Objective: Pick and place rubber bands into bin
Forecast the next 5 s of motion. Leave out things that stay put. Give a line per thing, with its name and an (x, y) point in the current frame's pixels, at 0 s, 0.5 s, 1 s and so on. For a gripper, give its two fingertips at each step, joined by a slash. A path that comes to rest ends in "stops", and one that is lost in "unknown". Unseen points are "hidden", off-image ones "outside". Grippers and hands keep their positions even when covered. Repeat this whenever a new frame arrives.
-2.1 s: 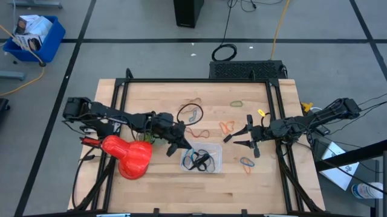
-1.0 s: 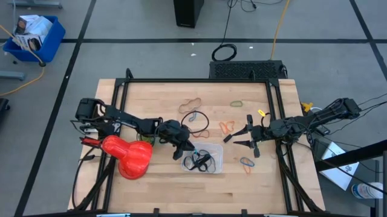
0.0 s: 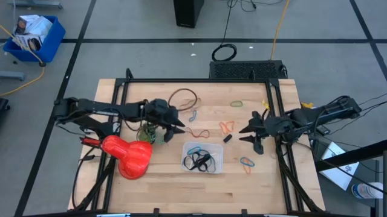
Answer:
blue rubber band: (247, 162) hidden hidden hidden hidden hidden hidden hidden hidden (226, 139) (210, 140)
robot's right gripper: (240, 139)/(240, 133) (251, 160)/(252, 154) (247, 162)/(247, 156) (246, 166)/(246, 160) (247, 166)/(248, 160) (245, 167)/(246, 162) (245, 167)/(246, 161) (246, 164)/(246, 163) (244, 165)/(244, 165) (223, 138)/(223, 138) (207, 141)/(207, 141)

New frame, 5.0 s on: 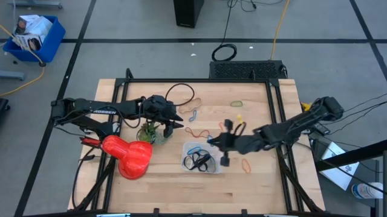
blue rubber band: (210, 140) hidden hidden hidden (203, 155) stops
orange rubber band: (246, 166) (246, 166) (246, 166) (246, 166) (246, 166) (246, 166) (246, 166) (246, 166) (247, 166) (247, 166) (239, 161)
robot's right gripper: (207, 141)/(207, 141) (199, 151)/(199, 151) (201, 157)/(201, 157) (200, 158)/(200, 156) (207, 158)/(208, 152) (242, 154)/(246, 149) (245, 163)/(249, 160) (244, 164)/(247, 161) (244, 164)/(248, 161) (248, 162)/(248, 162) (244, 165)/(244, 165)

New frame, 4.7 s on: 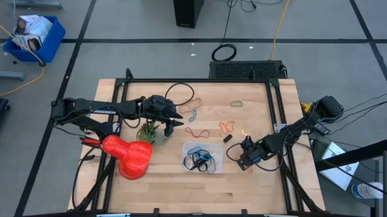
orange rubber band: (247, 166) (233, 158) (219, 150) hidden hidden hidden hidden hidden (195, 157) stops
robot's right gripper: (248, 163)/(248, 163) (233, 169)/(233, 169) (220, 145)/(220, 145) (213, 138)/(213, 138) (199, 150)/(199, 150) (198, 155)/(198, 155) (198, 156)/(198, 156) (198, 156)/(198, 156) (198, 157)/(198, 154) (218, 148)/(219, 144) (244, 132)/(247, 129)

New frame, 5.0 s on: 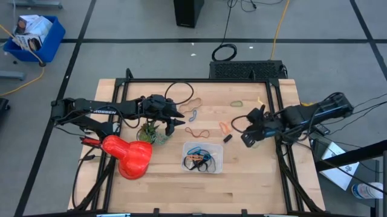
robot's right gripper: (244, 132)/(247, 129) (256, 139)/(259, 137) (259, 140)/(262, 139) (255, 142)/(256, 141) (256, 142)/(256, 141) (256, 142)/(257, 140) (254, 143)/(257, 138) (258, 143)/(261, 139) (256, 144)/(258, 141) stops

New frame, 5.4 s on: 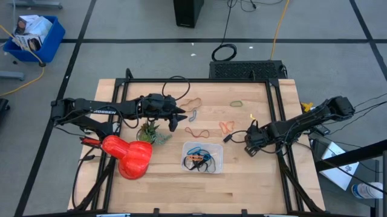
green rubber band: hidden hidden hidden hidden hidden hidden hidden hidden (232, 142) (226, 126) (211, 134)
robot's right gripper: (253, 148)/(255, 146) (250, 149)/(252, 147) (248, 151)/(250, 149) (241, 155)/(243, 152) (243, 156)/(244, 154) (245, 156)/(245, 155) (244, 155)/(245, 154) (240, 155)/(240, 155) (229, 148)/(229, 148) (228, 128)/(228, 128) (212, 136)/(212, 136)

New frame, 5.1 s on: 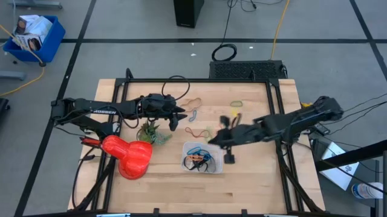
green rubber band: (209, 135) (196, 151) hidden hidden hidden hidden (199, 155) stops
robot's right gripper: (209, 143)/(209, 143) (202, 156)/(202, 156) (201, 159)/(201, 159) (201, 161)/(201, 157) (212, 151)/(210, 145) (226, 136)/(226, 131) (226, 141)/(225, 137) (225, 143)/(224, 139) (225, 140)/(225, 137) (225, 138)/(225, 137) (224, 127)/(224, 127)

